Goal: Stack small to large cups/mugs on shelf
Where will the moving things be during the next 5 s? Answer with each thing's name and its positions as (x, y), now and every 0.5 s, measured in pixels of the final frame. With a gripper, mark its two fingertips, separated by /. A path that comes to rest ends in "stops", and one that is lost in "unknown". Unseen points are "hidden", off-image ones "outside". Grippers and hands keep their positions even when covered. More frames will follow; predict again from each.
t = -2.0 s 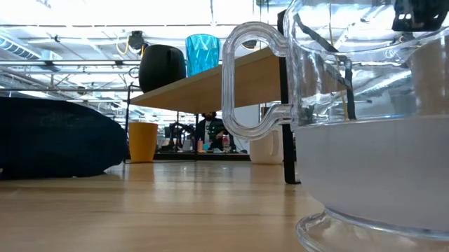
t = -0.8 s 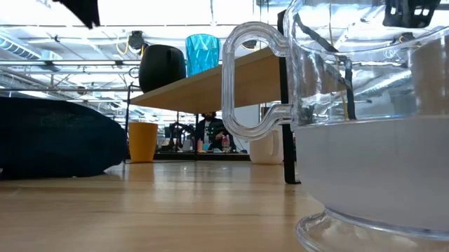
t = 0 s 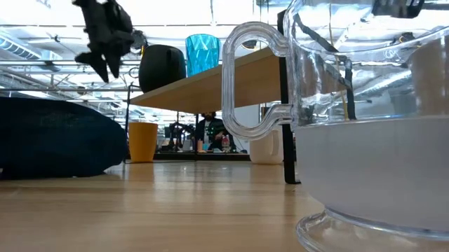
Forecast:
yellow cup: (142, 142) (142, 142) (142, 142) (142, 142) (145, 141) (134, 139) (112, 119) (109, 92) (131, 51) (156, 9) hidden
robot's left gripper: (108, 84)/(118, 80) (120, 113)/(130, 111) (129, 117)/(139, 115) (128, 122)/(138, 120) (132, 129)/(139, 128) (127, 128)/(128, 128) (109, 104)/(109, 104) (101, 79)/(101, 79) (121, 43)/(121, 43) outside outside
robot's right gripper: outside outside outside outside outside outside outside outside outside outside/(326, 9) outside/(322, 14)

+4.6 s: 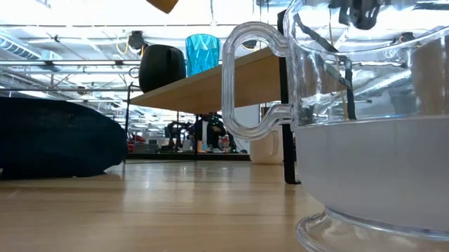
yellow cup: (161, 1) hidden hidden hidden hidden hidden (131, 44) (117, 90) (113, 112) (118, 118) (121, 121)
robot's left gripper: outside outside outside outside outside outside (144, 23)/(144, 23) (118, 65)/(118, 65) (111, 90)/(111, 90) (122, 93)/(122, 89) (122, 90)/(124, 83)
robot's right gripper: outside/(324, 11) outside/(324, 17) (316, 5)/(315, 29) (304, 19)/(304, 38) (302, 27)/(301, 44) (303, 26)/(301, 43) (306, 22)/(304, 40) outside/(312, 20) stops

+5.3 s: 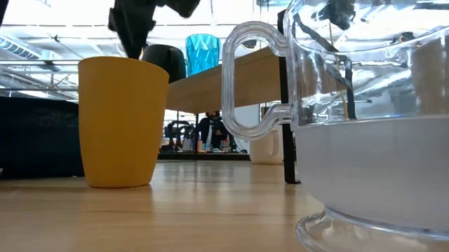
white mug: (267, 143) (267, 143) (267, 143) (267, 143) (267, 143) (268, 143) (272, 140) (284, 128) hidden hidden hidden
robot's left gripper: (132, 58)/(139, 45) outside outside outside outside outside outside outside outside outside outside
robot's right gripper: (310, 4)/(307, 23) (300, 59)/(296, 63) (286, 94)/(282, 93) (281, 108)/(275, 106) (283, 124)/(276, 122) (282, 137)/(275, 134) (277, 139)/(276, 139) (287, 114)/(287, 114) (305, 66)/(305, 66) (296, 28)/(296, 28) (267, 7)/(267, 7)

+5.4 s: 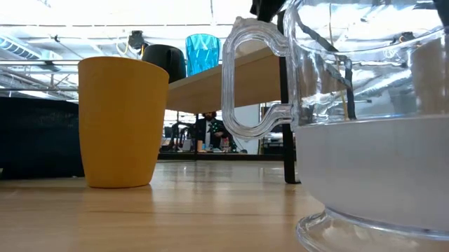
white mug: (254, 41) (249, 46) (248, 33) (220, 4) (218, 3) (215, 2) (214, 3) (217, 6) (229, 1) (228, 20) (222, 13)
robot's right gripper: (257, 38)/(257, 38) (248, 45)/(248, 45) (250, 21)/(250, 21) outside outside outside outside outside outside outside outside

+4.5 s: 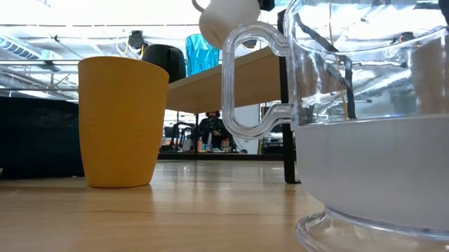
white mug: (228, 20) (222, 13) (225, 17) (224, 17) (219, 11) (218, 9) (219, 9) (216, 10) (212, 12) (208, 13) (199, 15)

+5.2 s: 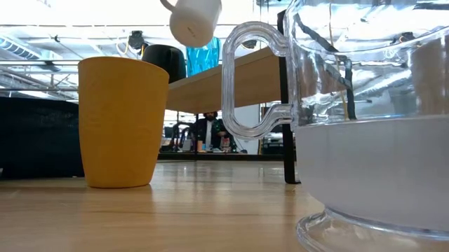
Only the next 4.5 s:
white mug: (194, 17) (197, 38) (193, 46) (194, 36) (198, 35) (199, 38) (199, 41) (200, 46) (203, 50) (209, 50)
robot's left gripper: outside (173, 24)/(177, 23) (168, 44)/(171, 42) (168, 55)/(169, 55) (177, 56)/(179, 55) (178, 60)/(180, 59) (179, 60)/(180, 59) (177, 62)/(183, 60) (180, 64)/(187, 62) (186, 66)/(192, 64)

